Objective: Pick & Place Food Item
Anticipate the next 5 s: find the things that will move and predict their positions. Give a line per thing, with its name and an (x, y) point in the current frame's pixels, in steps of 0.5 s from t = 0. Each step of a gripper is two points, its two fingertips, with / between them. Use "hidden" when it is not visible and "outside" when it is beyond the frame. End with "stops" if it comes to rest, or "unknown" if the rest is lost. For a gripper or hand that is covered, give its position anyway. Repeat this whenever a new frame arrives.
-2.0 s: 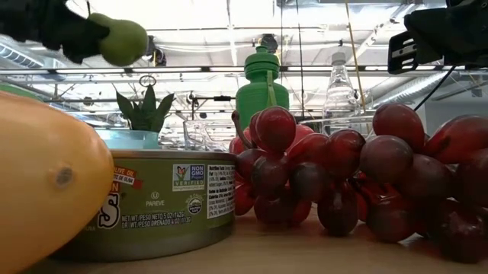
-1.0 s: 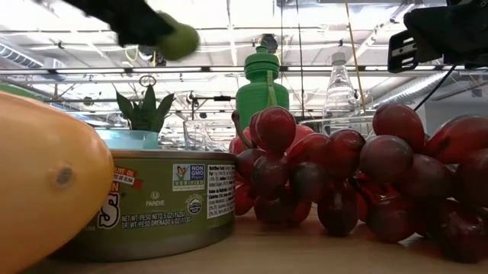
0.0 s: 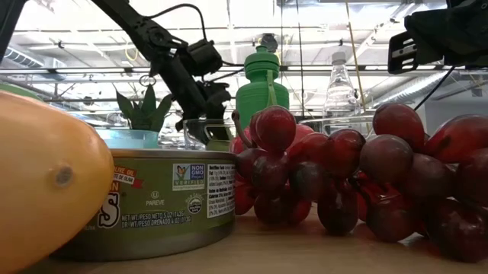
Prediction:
green pear: (219, 147) (219, 151) (211, 151) stops
robot's left gripper: (218, 145)/(228, 141) (219, 149)/(232, 142) (218, 79)/(227, 60) outside (119, 30)/(116, 27) (115, 42)/(112, 38) (114, 39)/(111, 34) (117, 41)/(114, 37) stops
robot's right gripper: (409, 18)/(406, 19) (409, 18)/(406, 19) (409, 18)/(406, 19) (409, 18)/(406, 19) (409, 17)/(405, 18) (409, 18)/(406, 19) (409, 19)/(406, 20) (390, 33)/(388, 35) (356, 37)/(356, 37) (371, 107)/(359, 104) (350, 142)/(334, 130)

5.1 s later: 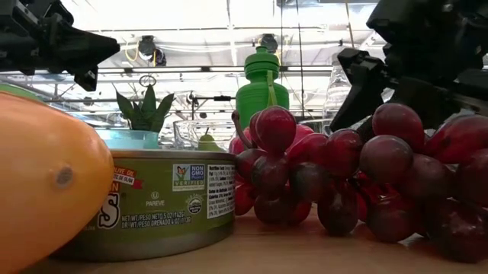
red bell pepper: (273, 156) (273, 156) (273, 156) (272, 156) (270, 156) (270, 156) (268, 156) (263, 156) stops
robot's left gripper: (118, 44)/(114, 40) (118, 44)/(114, 40) (118, 44)/(114, 40) (118, 45)/(114, 40) (118, 45)/(114, 41) (118, 45)/(114, 41) (118, 45)/(114, 41) (118, 44)/(114, 40) (118, 44)/(114, 40) (115, 41)/(112, 37) (141, 12)/(138, 6)
robot's right gripper: (348, 142)/(333, 131) (345, 153)/(333, 144) (349, 160)/(336, 154) (365, 183)/(352, 178) (421, 183)/(398, 181) (435, 193)/(417, 189) (436, 225)/(419, 217) (408, 210)/(408, 210) (397, 136)/(397, 136) (389, 116)/(389, 116) (387, 124)/(387, 124)

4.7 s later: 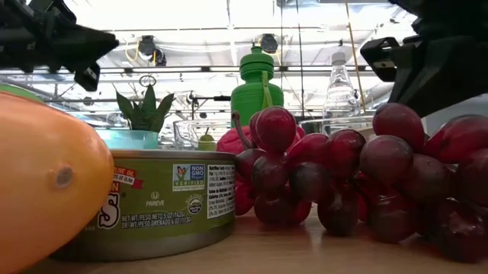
blue and white food can: (372, 158) (368, 154) (366, 157) (360, 145) (355, 143) (352, 143) hidden hidden hidden hidden hidden
robot's left gripper: (117, 38)/(113, 33) outside outside (323, 35)/(339, 26) (334, 79)/(359, 78) (332, 106)/(357, 117) (334, 121)/(360, 128) (323, 140)/(350, 140) (323, 150)/(345, 145) (322, 152)/(343, 148) (331, 167)/(352, 164)
robot's right gripper: (388, 125)/(388, 125) (383, 119)/(383, 119) (376, 124)/(376, 124) (366, 101)/(366, 101) (361, 102)/(361, 102) (345, 100)/(345, 100) (359, 107)/(359, 107) (410, 128)/(410, 128) (418, 167)/(418, 167) (391, 168)/(390, 169) (388, 169)/(388, 169)

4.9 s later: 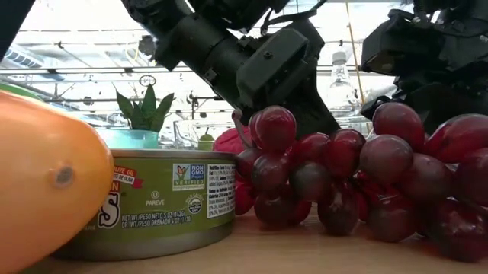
red bell pepper: (257, 156) (260, 156) (262, 156) (262, 156) (243, 154) (223, 155) (217, 158) stops
blue and white food can: hidden hidden hidden (339, 160) (327, 149) (314, 142) (309, 143) (310, 143) (311, 143) (316, 134) (323, 122)
robot's left gripper: (330, 166)/(350, 163) (335, 165)/(356, 161) (348, 149)/(371, 142) (349, 135)/(373, 132) (368, 106)/(398, 97) (359, 115)/(386, 110) (343, 40)/(329, 24) (322, 67)/(276, 80) (330, 127)/(288, 150) (335, 133)/(305, 147) (344, 39)/(323, 49)
robot's right gripper: (388, 168)/(387, 168) (384, 176)/(384, 176) (392, 182)/(392, 182) (385, 179)/(385, 179) (361, 153)/(360, 153) (362, 152)/(361, 152) (367, 153)/(367, 153) stops

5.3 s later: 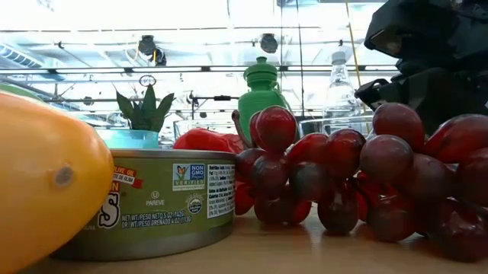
blue and white food can: hidden (123, 65) (124, 122) hidden hidden hidden hidden hidden hidden hidden hidden
robot's left gripper: outside (150, 50)/(149, 57) (146, 126)/(149, 135) (125, 150)/(126, 163) (132, 161)/(133, 179) (139, 164)/(138, 184) (141, 165)/(140, 181) (133, 160)/(132, 178) (145, 114)/(147, 122) outside (123, 11)/(117, 6)
robot's right gripper: (381, 156)/(380, 156) (388, 69)/(387, 69) (386, 56)/(385, 56) (395, 56)/(394, 56) (394, 55)/(393, 55) (394, 55)/(393, 55) (394, 55)/(393, 55) (394, 55)/(393, 56) (394, 55)/(393, 56) (388, 42)/(387, 42) outside

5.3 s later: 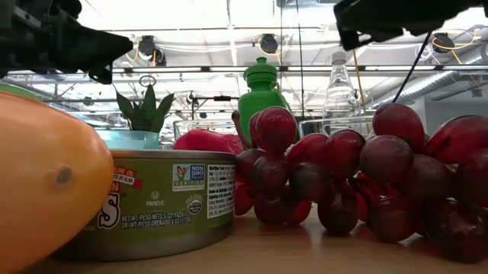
robot's left gripper: (130, 39)/(126, 36) (120, 51)/(118, 49) (116, 39)/(114, 36) (146, 74)/(144, 73) (130, 81)/(128, 79) stops
robot's right gripper: (342, 13)/(341, 13) outside (391, 9)/(391, 10) (389, 15)/(389, 15) (387, 15)/(387, 15) (366, 31)/(366, 31) outside/(323, 4) (272, 11)/(272, 33) (255, 41)/(259, 60) (255, 60)/(260, 76) (255, 75)/(261, 88)

